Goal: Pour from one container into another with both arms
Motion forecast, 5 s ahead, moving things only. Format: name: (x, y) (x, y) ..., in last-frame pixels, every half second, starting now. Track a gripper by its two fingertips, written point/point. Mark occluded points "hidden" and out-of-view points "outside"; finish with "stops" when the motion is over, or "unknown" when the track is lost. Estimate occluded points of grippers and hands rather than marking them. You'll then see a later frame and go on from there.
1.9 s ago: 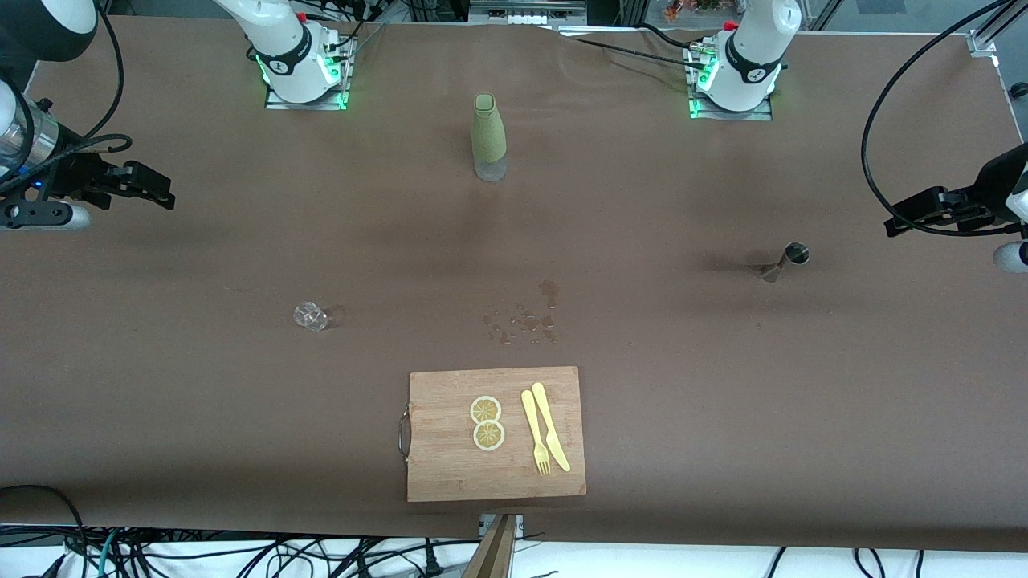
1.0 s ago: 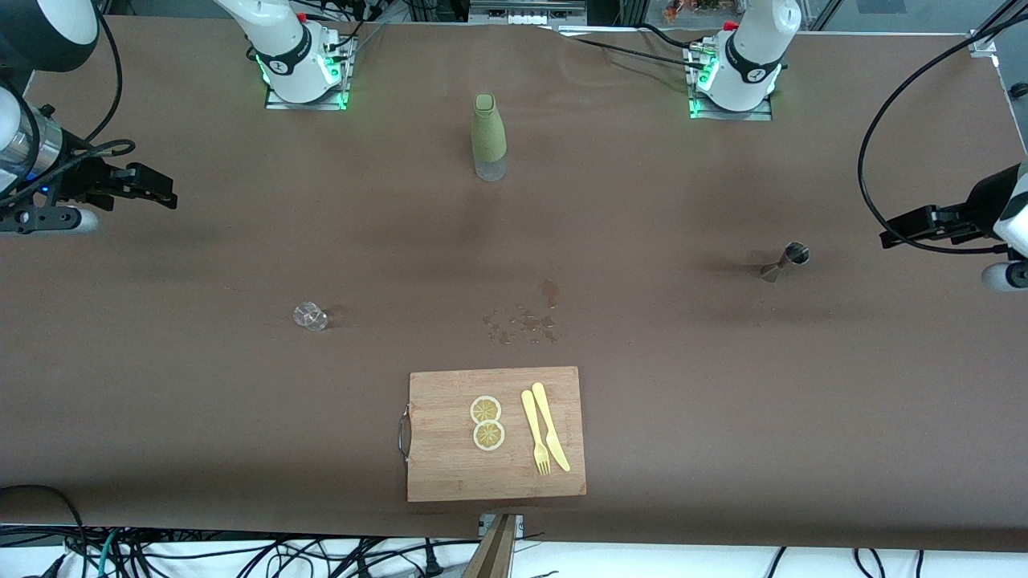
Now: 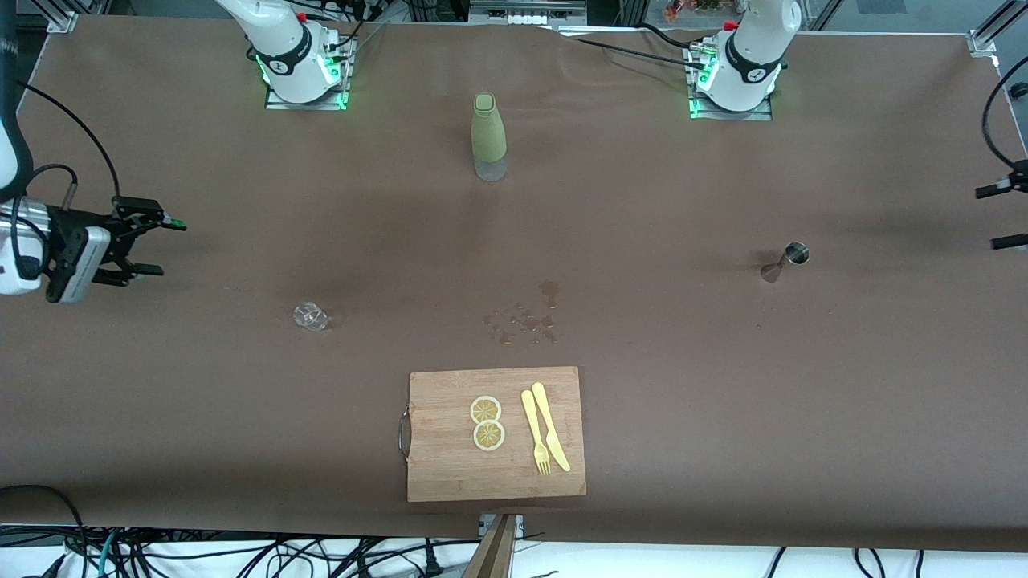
small clear glass: (312, 316) (312, 316) (312, 316) (312, 316) (312, 316) (312, 316) (308, 315) (311, 317) (317, 319) (349, 334) (398, 337)
metal jigger: (785, 262) (785, 262) (785, 262) (785, 262) (785, 262) (785, 262) (785, 262) (786, 264) (787, 268) (787, 271) (758, 285)
robot's left gripper: (976, 197)/(992, 243) (900, 211)/(904, 259) (864, 230)/(872, 273) (826, 246)/(835, 286) (802, 252)/(806, 292) (788, 254)/(789, 294) (783, 252)/(784, 292) (778, 259)/(778, 281) (777, 266)/(777, 275) (777, 269)/(778, 278) (751, 283)/(751, 292)
robot's right gripper: (161, 269)/(182, 228) (213, 320)/(220, 273) (266, 340)/(267, 296) (302, 333)/(299, 291) (319, 331)/(315, 291) (325, 336)/(324, 300) (329, 322)/(328, 310) (333, 313)/(333, 307) (345, 318)/(344, 311) (380, 331)/(379, 324) (427, 339)/(426, 331)

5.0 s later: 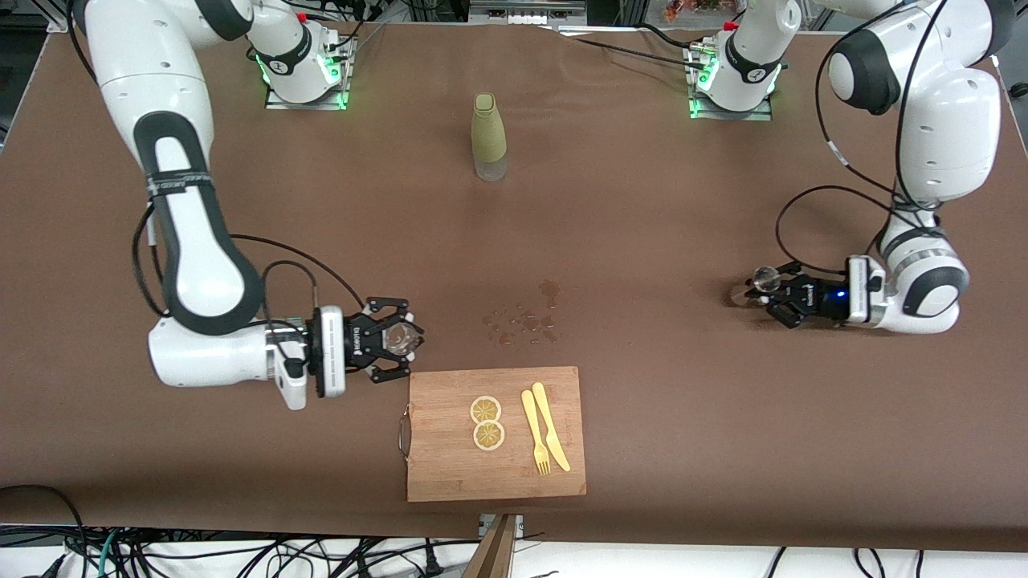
small clear glass: (400, 337) (470, 333) (528, 317) (559, 300) stops
metal jigger: (757, 286) (688, 306) (640, 321) (589, 323) (573, 321) (569, 317) stops
robot's left gripper: (747, 284)/(747, 293) (681, 303)/(680, 312) (632, 319)/(632, 329) (583, 319)/(583, 329) (567, 317)/(567, 327) (562, 314)/(562, 325) stops
robot's right gripper: (430, 339)/(429, 331) (498, 339)/(498, 332) (546, 330)/(548, 323) (572, 310)/(573, 303) (567, 312)/(567, 305) (563, 313)/(563, 307) stops

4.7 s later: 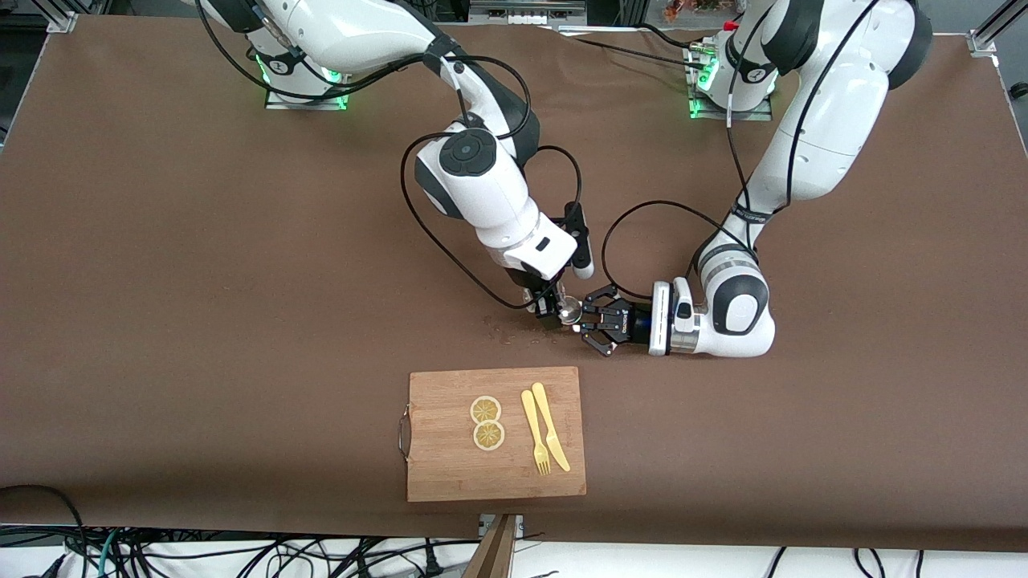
small clear glass: (559, 302) (554, 305) (548, 307) (530, 316) (463, 330) (362, 330) (316, 318) (310, 308) (315, 305) (310, 303) (307, 302)
metal jigger: (569, 311) (570, 313) (571, 314) (610, 321) (709, 317) (785, 291) (798, 276) stops
robot's left gripper: (560, 311)/(559, 321) (560, 311)/(559, 322) (561, 312)/(560, 322) (595, 319)/(594, 330) (702, 318)/(702, 328) (786, 289)/(787, 299) (787, 275)/(788, 284) (778, 273)/(779, 282) (780, 273)/(780, 281) (784, 265)/(785, 290) (833, 259)/(836, 300)
robot's right gripper: (558, 316)/(557, 309) (559, 314)/(559, 308) (562, 311)/(563, 304) (548, 323)/(550, 316) (497, 343)/(498, 335) (379, 341)/(378, 334) (341, 318)/(341, 311) (335, 310)/(335, 304) (333, 318)/(333, 294) (308, 325)/(309, 284) (271, 322)/(270, 279)

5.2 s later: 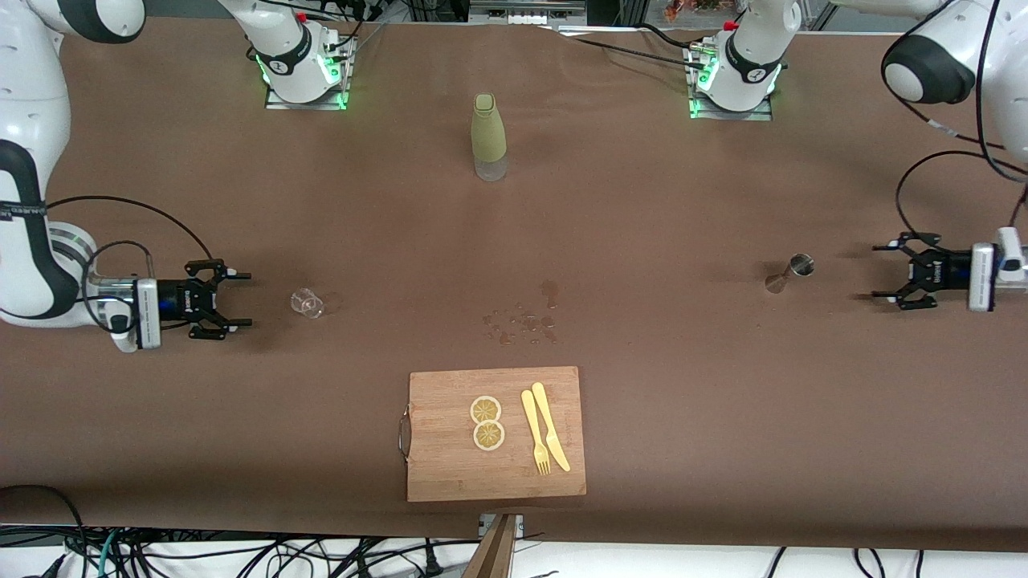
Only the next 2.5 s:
robot's left gripper: (874, 251)/(873, 292) (934, 249)/(946, 281) (960, 249)/(1002, 280) (974, 258)/outside (918, 215)/(985, 215) (891, 213)/(957, 215)
robot's right gripper: (251, 319)/(250, 277) (200, 300)/(207, 263) (144, 259)/(174, 227) (104, 203)/(160, 190) (102, 198)/(161, 201) (89, 217)/(150, 220)

